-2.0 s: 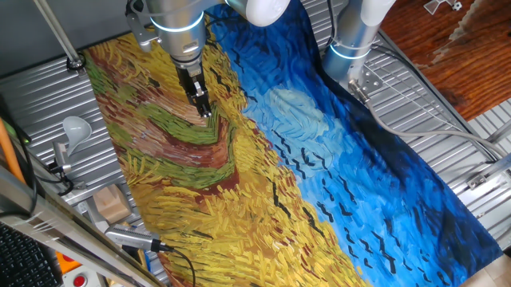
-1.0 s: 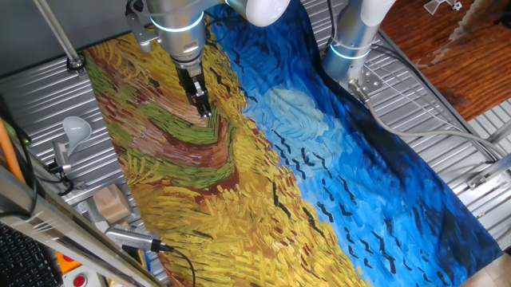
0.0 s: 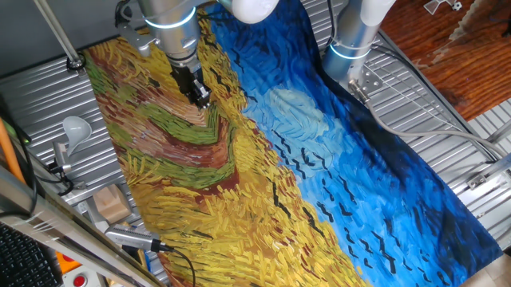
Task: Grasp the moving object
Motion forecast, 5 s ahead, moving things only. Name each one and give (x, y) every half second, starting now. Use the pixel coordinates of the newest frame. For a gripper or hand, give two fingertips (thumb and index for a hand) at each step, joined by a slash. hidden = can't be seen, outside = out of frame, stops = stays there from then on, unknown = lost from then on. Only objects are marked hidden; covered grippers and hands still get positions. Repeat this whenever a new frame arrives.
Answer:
yellow and pink octopus toy: hidden hidden hidden hidden hidden hidden hidden hidden (288, 262) (270, 239) (277, 242)
human hand: outside outside outside outside outside outside outside outside (291, 264)/(290, 248) (273, 228)/(280, 217) (343, 243)/(347, 226)
gripper: (202, 110)/(192, 101) (198, 106)/(197, 106) (197, 106)/(197, 106) (197, 106)/(197, 106) (192, 106)/(192, 106) (179, 105)/(179, 105) (174, 107)/(174, 107) (169, 112)/(169, 112) (169, 114)/(169, 114) (168, 111)/(168, 111) (168, 108)/(168, 108)

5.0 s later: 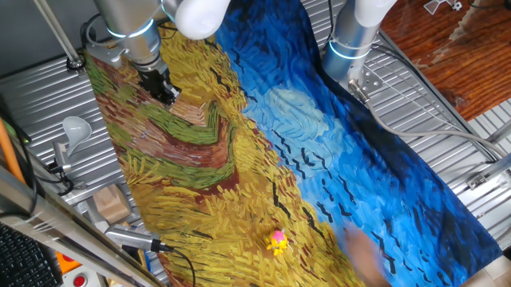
yellow and pink octopus toy: (277, 242) (275, 239) (273, 237) (270, 235) (268, 234) (266, 233) (263, 231) (260, 230) (259, 229) (257, 228) (255, 226)
gripper: (168, 108)/(168, 108) (171, 111)/(171, 111) (180, 118)/(180, 118) (188, 124)/(188, 124) (194, 126)/(194, 126) (194, 126)/(194, 126) (197, 128)/(197, 128) (212, 149)/(212, 149) (214, 153)/(213, 152) (221, 167)/(213, 161) (230, 182)/(219, 174)

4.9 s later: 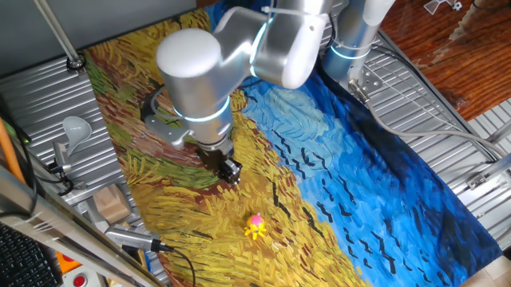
yellow and pink octopus toy: (255, 226) (254, 226) (251, 225) (249, 225) (247, 224) (246, 224) (244, 224) (242, 224) (240, 225) stops
gripper: (230, 183)/(218, 175) (228, 181)/(218, 171) (227, 178)/(216, 169) (226, 177)/(212, 163) (216, 160)/(202, 148) (230, 190)/(215, 176) (234, 196)/(219, 180) (236, 197)/(219, 184) (245, 223)/(226, 209) (246, 227)/(223, 209) (248, 229)/(225, 212)

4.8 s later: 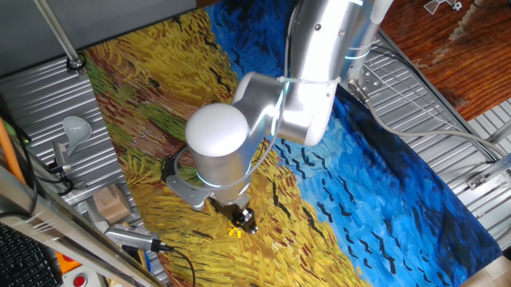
yellow and pink octopus toy: (237, 226) (237, 227) (238, 227) (238, 228) (237, 227) (235, 221) (232, 208) (228, 195) (220, 181) (213, 167) (208, 157)
gripper: (246, 229)/(223, 211) (249, 231)/(225, 215) (249, 231)/(228, 219) (246, 229)/(232, 221) (245, 228)/(231, 221) (243, 223)/(229, 216) (238, 205)/(223, 200) (235, 198)/(220, 192) (233, 196)/(220, 188) (216, 167)/(203, 160) (211, 155)/(197, 149)

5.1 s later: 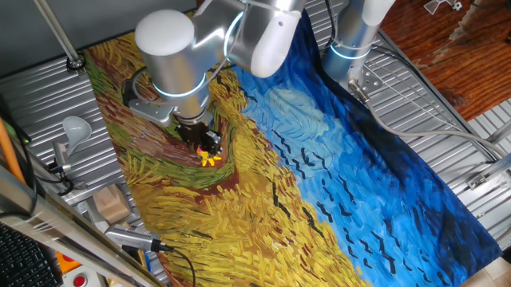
yellow and pink octopus toy: (208, 155) (203, 148) (197, 139) (198, 140) (198, 140) (199, 141) stops
gripper: (211, 155)/(198, 149) (205, 148)/(193, 141) (201, 139)/(189, 132) (204, 141)/(192, 135) (205, 143)/(192, 137) (205, 144)/(193, 138) (205, 144)/(193, 138) (212, 145)/(192, 136) (217, 148)/(193, 137) stops

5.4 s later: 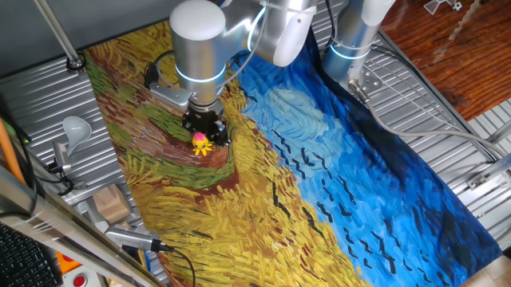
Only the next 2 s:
gripper: (217, 147)/(194, 136) (222, 145)/(199, 134) (212, 142)/(203, 136) (196, 133)/(196, 133) (197, 132)/(197, 132)

